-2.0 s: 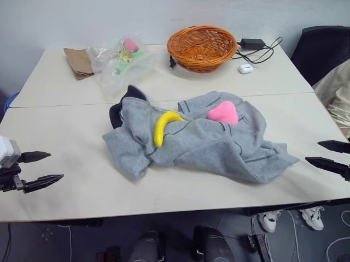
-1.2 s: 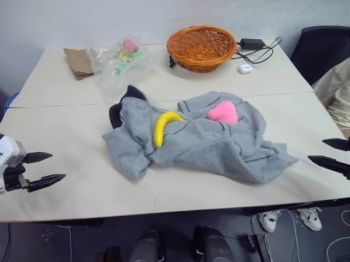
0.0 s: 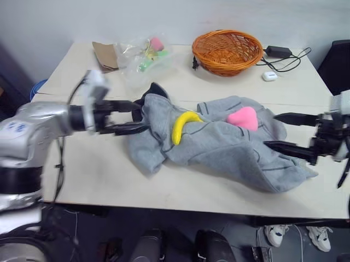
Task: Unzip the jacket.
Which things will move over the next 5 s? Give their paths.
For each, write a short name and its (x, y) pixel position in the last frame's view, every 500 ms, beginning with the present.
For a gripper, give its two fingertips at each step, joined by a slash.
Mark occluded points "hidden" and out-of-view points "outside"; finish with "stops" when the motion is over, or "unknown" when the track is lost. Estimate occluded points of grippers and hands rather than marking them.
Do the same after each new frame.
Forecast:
yellow banana: (183, 124) (183, 124) (186, 124) (145, 111) (62, 123) (46, 147) (46, 149) (42, 151) (41, 152) (40, 153) (37, 154)
gray zip-up jacket: (214, 139) (214, 139) (216, 139) (214, 139) (211, 138) (216, 139) (215, 138) (210, 138) (210, 145) (205, 161) (194, 172)
pink plush toy: (243, 119) (243, 119) (246, 120) (244, 118) (241, 117) (246, 119) (245, 118) (240, 117) (242, 125) (243, 152) (237, 179)
left gripper: (142, 106)/(150, 127) (176, 108)/(188, 115) (182, 118)/(191, 123) (141, 110)/(149, 118) (64, 124)/(72, 130) (51, 112)/(68, 115) (84, 84)/(106, 96) (154, 131)/(164, 148) (167, 163)/(171, 168) (142, 177)/(145, 182) (126, 189)/(125, 198)
right gripper: (273, 117)/(262, 142) (229, 120)/(220, 153) (226, 122)/(217, 155) (218, 119)/(209, 154) (205, 121)/(201, 156) (217, 127)/(214, 159) (245, 130)/(242, 158) (257, 130)/(259, 156) (269, 150)/(273, 162) (276, 184)/(276, 191) (260, 207)/(261, 220)

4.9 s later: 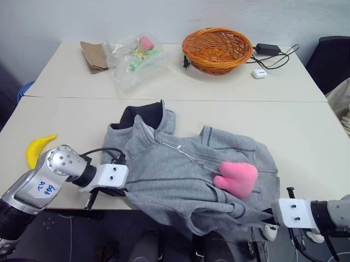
yellow banana: (37, 154) (39, 154) (40, 152) (36, 155) (32, 156) (34, 154) hidden hidden (42, 150) stops
gray zip-up jacket: (194, 172) (195, 173) (197, 175) (197, 174) (194, 168) (193, 159) (196, 158) stops
pink plush toy: (237, 179) (238, 179) (241, 178) (240, 176) (234, 167) (233, 150) (236, 148) stops
left gripper: (126, 189)/(127, 194) (133, 168)/(128, 191) (156, 88)/(154, 111) (152, 111)/(147, 118) (148, 112)/(145, 115) (146, 105)/(144, 108) (148, 91)/(148, 104) (150, 76)/(154, 101) (170, 102)/(170, 119) (168, 116)/(167, 130) (165, 120)/(165, 134)
right gripper: (261, 211)/(261, 221) (256, 178)/(260, 203) (250, 116)/(247, 142) (240, 128)/(236, 145) (241, 134)/(240, 139) (248, 118)/(247, 121) (248, 117)/(245, 128) (247, 121)/(240, 143) (247, 125)/(237, 148) (248, 129)/(239, 152) (248, 135)/(239, 157)

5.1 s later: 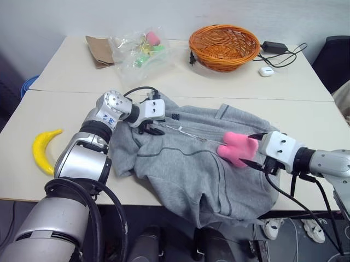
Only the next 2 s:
yellow banana: (43, 150) (43, 150) (42, 151) (42, 154) (42, 157)
pink plush toy: (238, 149) (257, 149) (311, 145) hidden hidden
right gripper: (248, 136)/(238, 159) (262, 142)/(256, 153) (318, 143)/(314, 147) outside outside

